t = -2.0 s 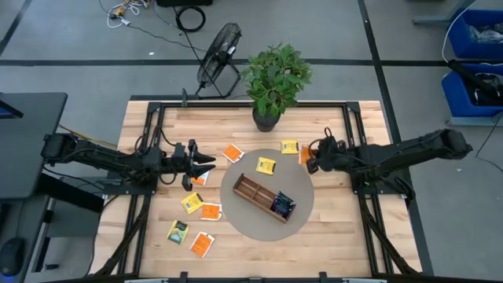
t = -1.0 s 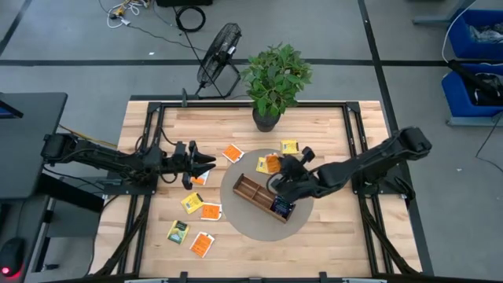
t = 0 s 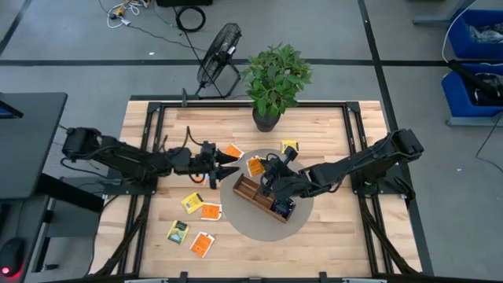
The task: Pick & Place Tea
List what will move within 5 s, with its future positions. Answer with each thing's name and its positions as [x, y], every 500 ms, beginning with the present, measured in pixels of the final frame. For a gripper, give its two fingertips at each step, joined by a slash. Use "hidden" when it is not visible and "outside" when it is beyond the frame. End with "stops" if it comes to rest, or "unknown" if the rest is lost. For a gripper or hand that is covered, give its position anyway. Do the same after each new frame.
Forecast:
orange tea bag: [255, 166] [255, 167] [254, 169] [254, 172] [253, 178] [252, 182] [252, 182] [252, 182] [258, 182] [264, 181] [270, 181]
robot's left gripper: [239, 159]/[239, 168] [249, 158]/[250, 167] [250, 163]/[250, 164] [250, 171]/[250, 171] [248, 179]/[248, 179] [249, 179]/[249, 179] [249, 178]/[249, 179] [249, 178]/[249, 179] [248, 176]/[248, 180] [239, 165]/[239, 173] [232, 166]/[232, 174]
robot's right gripper: [260, 160]/[260, 160] [259, 162]/[259, 162] [260, 163]/[260, 163] [263, 171]/[266, 164] [258, 179]/[261, 167] [254, 181]/[256, 170] [253, 182]/[255, 173] [254, 177]/[254, 176] [260, 173]/[260, 172] [268, 174]/[268, 174] [271, 177]/[271, 177]

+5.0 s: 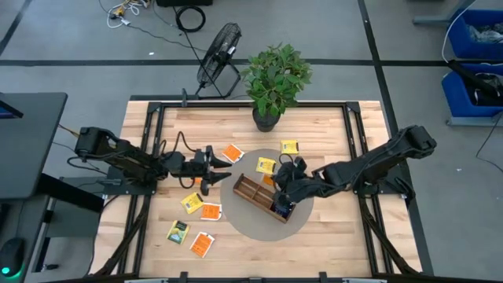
orange tea bag: [270, 181] [269, 184] [268, 188] stops
robot's left gripper: [232, 166]/[232, 174] [227, 164]/[227, 172] [225, 163]/[225, 172] [225, 163]/[225, 172] [225, 165]/[225, 174] [221, 171]/[222, 178] [211, 163]/[214, 169] [201, 160]/[205, 164] [197, 164]/[202, 169] [195, 165]/[200, 170] [199, 167]/[200, 168]
robot's right gripper: [271, 177]/[271, 177] [270, 184]/[270, 184] [268, 188]/[268, 188] [268, 188]/[269, 188] [266, 190]/[270, 183] [267, 184]/[274, 173] [269, 183]/[275, 172] [269, 181]/[276, 170] stops

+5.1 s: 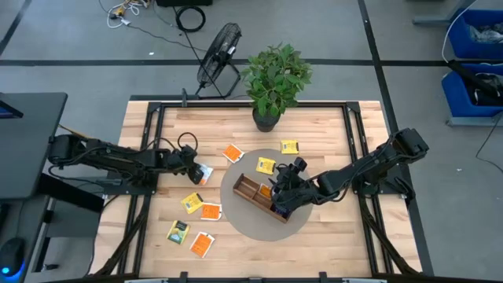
orange and white tea bag: [203, 175] [207, 175] [211, 175] [216, 174] [219, 174] [220, 175] [220, 175] [220, 175] [222, 174] [234, 170] [249, 174]
robot's left gripper: [200, 167]/[200, 168] [204, 165]/[204, 165] [208, 166]/[208, 166] [213, 165]/[213, 165] [217, 167]/[217, 167] [217, 167]/[217, 167] [218, 168]/[218, 168] [219, 168]/[219, 168] [219, 168]/[219, 168] [218, 162]/[220, 166] [217, 158]/[221, 165]
robot's right gripper: [269, 178]/[276, 168] [269, 178]/[276, 168] [269, 178]/[275, 167] [255, 181]/[258, 169] [247, 179]/[249, 168] [234, 176]/[236, 165] [228, 176]/[230, 166] [226, 176]/[228, 167] [227, 172]/[227, 171] [236, 170]/[236, 170] [255, 170]/[255, 170]

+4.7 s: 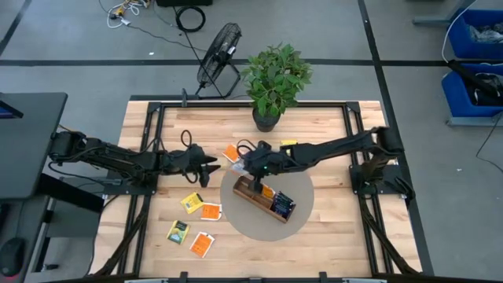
orange and white tea bag: [240, 168] [255, 178] [261, 186] hidden hidden hidden hidden hidden hidden [265, 195] [265, 195]
robot's left gripper: [218, 160]/[221, 166] [217, 157]/[221, 164] [217, 156]/[221, 164] [217, 156]/[220, 164] [217, 156]/[221, 164] [217, 156]/[221, 164] [217, 156]/[221, 164] [217, 156]/[221, 164] [217, 156]/[221, 164] [216, 153]/[220, 161] [216, 149]/[220, 157]
robot's right gripper: [245, 169]/[245, 169] [263, 174]/[263, 174] [267, 182]/[267, 182] [270, 187]/[270, 187] [272, 189]/[272, 189] [271, 191]/[271, 191] [268, 191]/[268, 191] [269, 191]/[270, 189] [266, 187]/[270, 179] [267, 183]/[272, 174] [267, 194]/[269, 184]

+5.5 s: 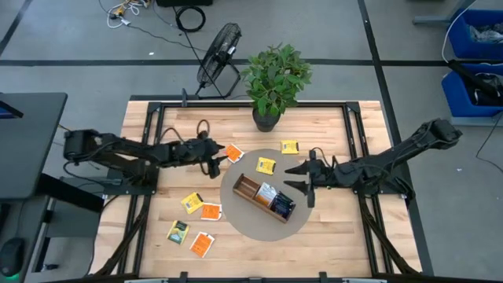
orange and white tea bag: [233, 153] [233, 153] [233, 153] [233, 153] [234, 154] [235, 155] [236, 155] [239, 160] [244, 169] [247, 177] [249, 180]
robot's left gripper: [225, 147]/[228, 156] [232, 153]/[234, 162] [234, 155]/[235, 164] [236, 156]/[237, 165] [236, 162]/[236, 164] [236, 163]/[236, 163] [236, 160]/[236, 160] [239, 162]/[239, 162] [242, 174]/[242, 174] [243, 181]/[243, 181] [243, 181]/[243, 181]
robot's right gripper: [284, 181]/[285, 171] [286, 180]/[287, 170] [286, 179]/[287, 169] [286, 179]/[288, 169] [286, 177]/[288, 168] [286, 177]/[288, 168] [286, 178]/[288, 168] [282, 176]/[285, 166] [272, 177]/[274, 166] [256, 183]/[257, 171] [251, 184]/[251, 175]

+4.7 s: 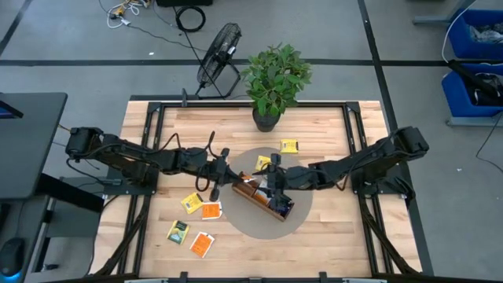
orange and white tea bag: [248, 180] [250, 179] [252, 179] [257, 181] [265, 185] [265, 189] stops
robot's left gripper: [243, 181]/[243, 181] [243, 181]/[243, 181] [244, 176]/[243, 180] [240, 167]/[240, 177] [237, 164]/[237, 173] [231, 155]/[232, 165] [231, 156]/[232, 165] [231, 156]/[232, 165] [229, 159]/[230, 168] [232, 175]/[231, 185] [220, 175]/[219, 185]
robot's right gripper: [252, 186]/[253, 174] [251, 182]/[251, 180] [255, 179]/[255, 179] [264, 182]/[264, 182] [271, 185]/[271, 185] [268, 190]/[268, 190] [268, 195]/[268, 195] [266, 197]/[267, 196] [267, 194]/[271, 186] [277, 187]/[280, 179] [290, 196]/[289, 187]

